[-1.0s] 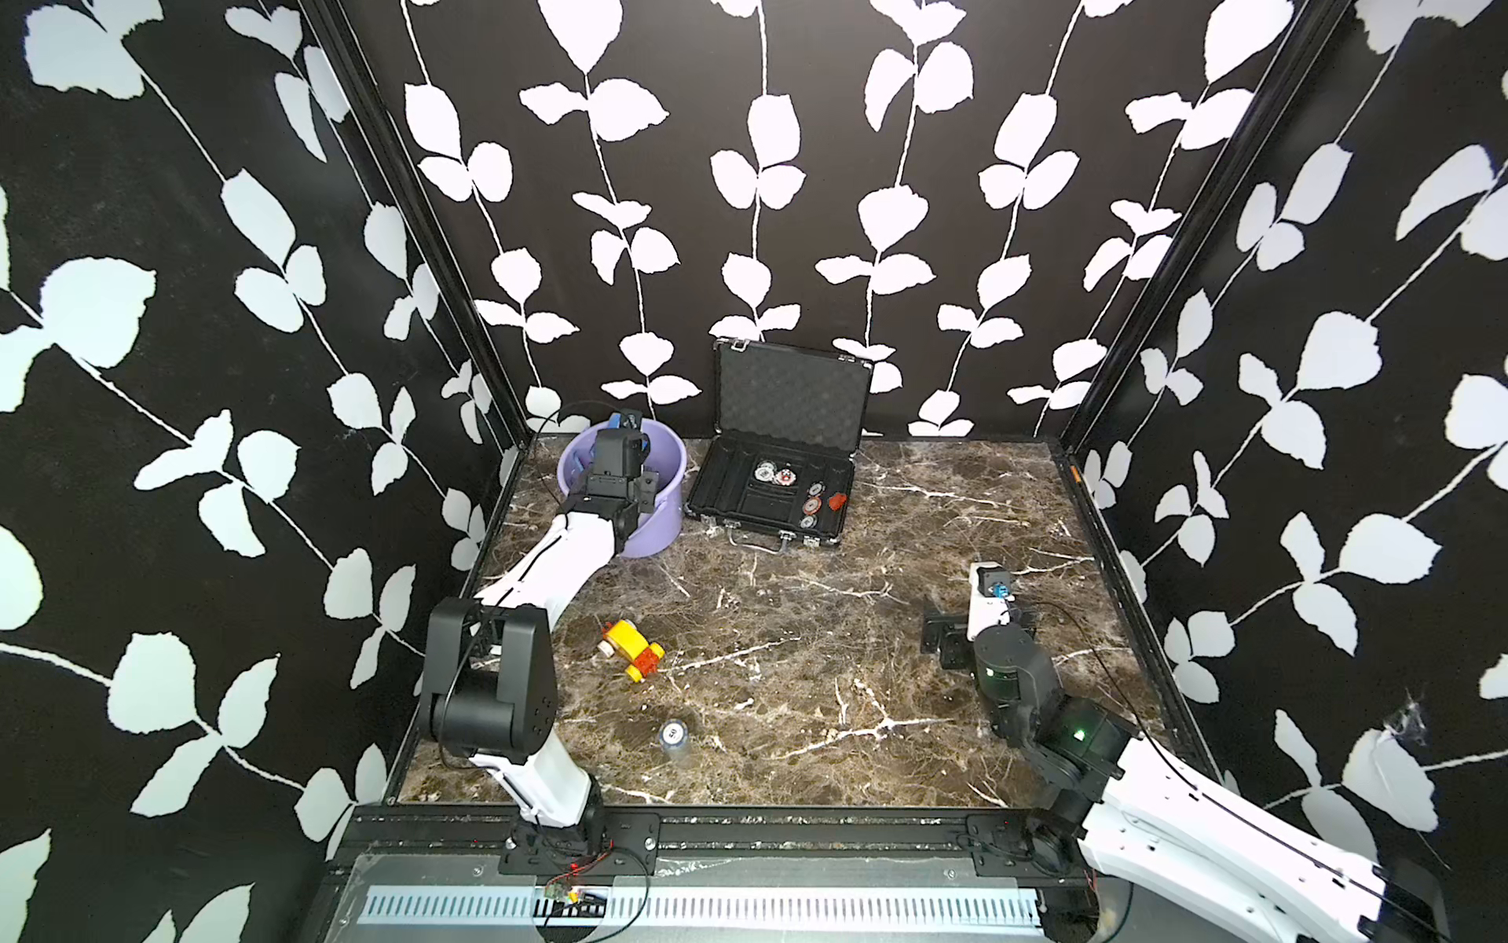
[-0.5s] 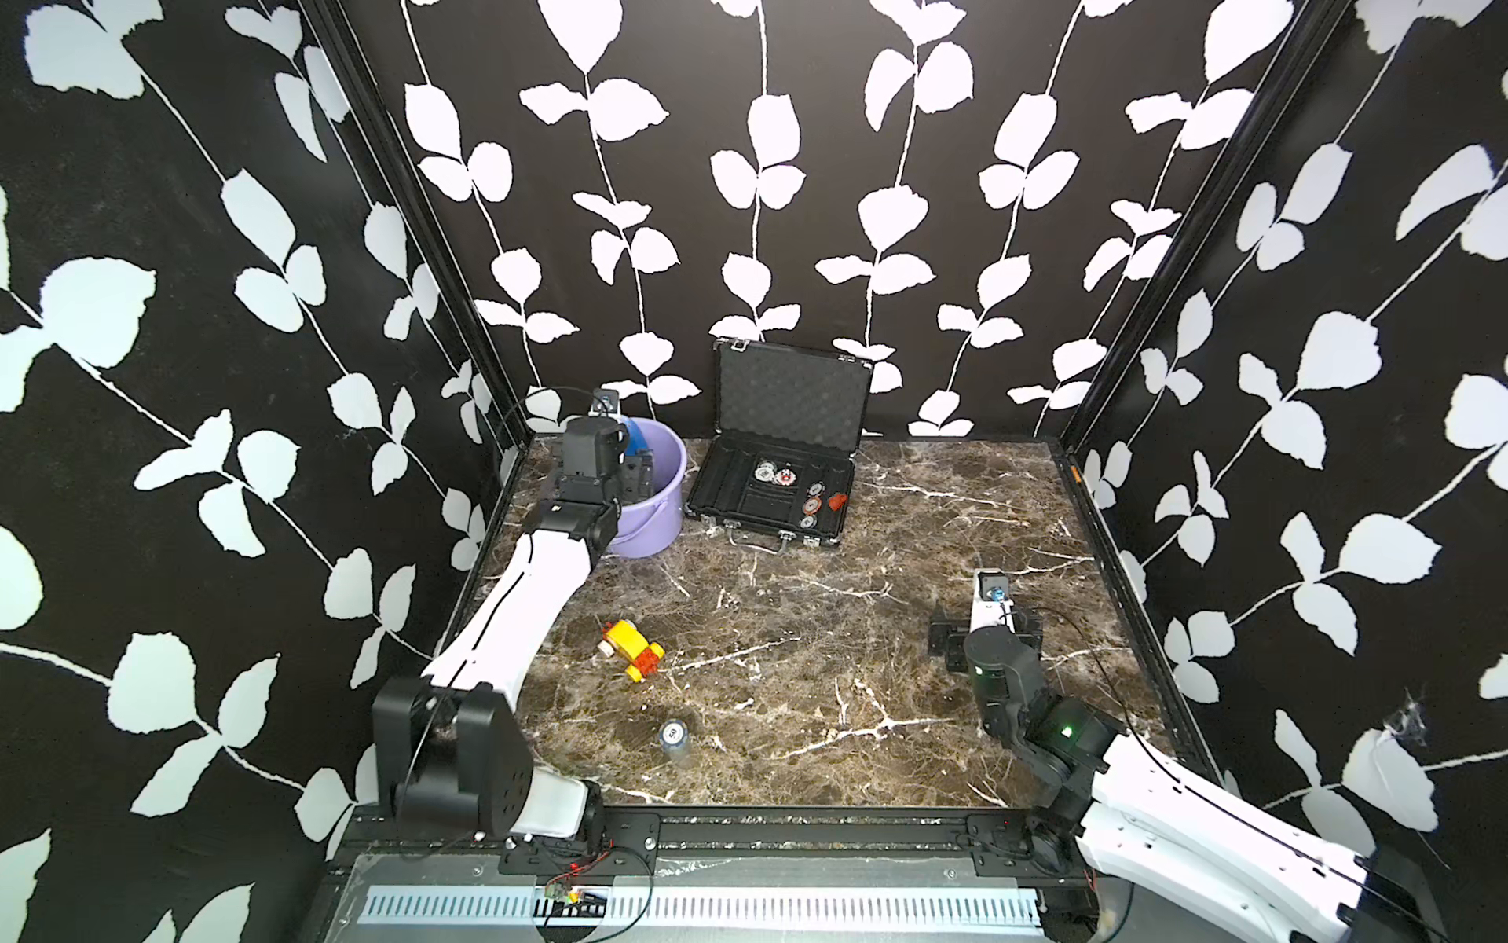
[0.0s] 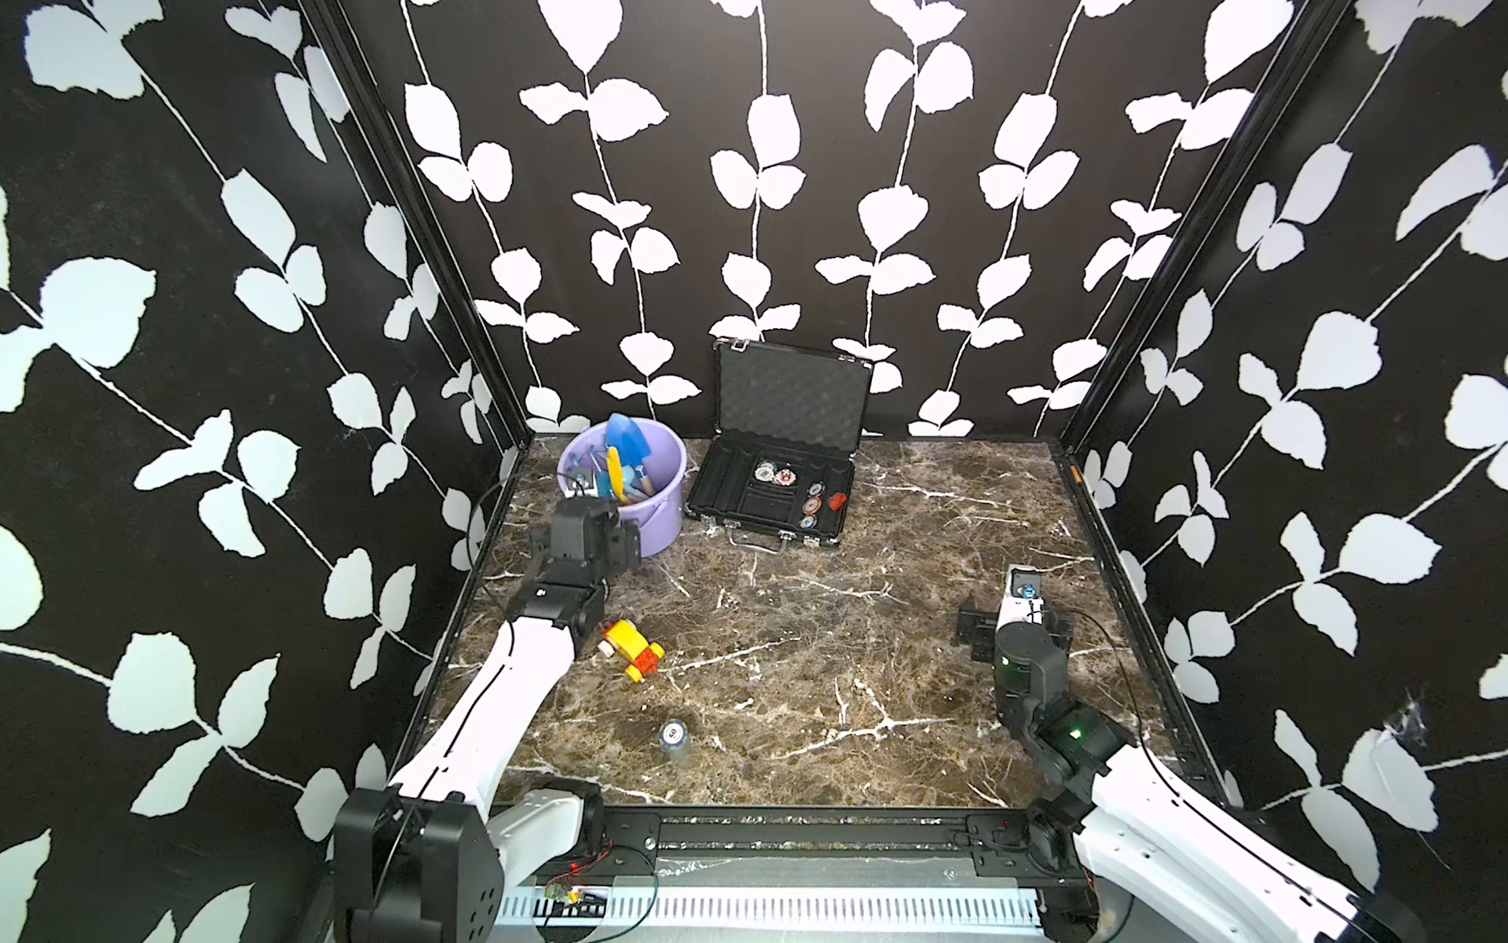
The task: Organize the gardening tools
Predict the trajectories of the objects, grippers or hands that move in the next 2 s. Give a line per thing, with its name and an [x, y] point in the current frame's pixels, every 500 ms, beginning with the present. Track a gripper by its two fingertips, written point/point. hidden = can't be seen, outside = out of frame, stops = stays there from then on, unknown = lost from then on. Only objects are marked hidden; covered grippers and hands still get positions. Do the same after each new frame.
robot's left gripper: [555, 531]/[621, 525] [572, 569]/[634, 566] stops
robot's right gripper: [974, 592]/[1044, 600] [987, 585]/[1056, 591] [1005, 575]/[1071, 586] [1005, 563]/[1068, 571] [991, 572]/[1051, 577]

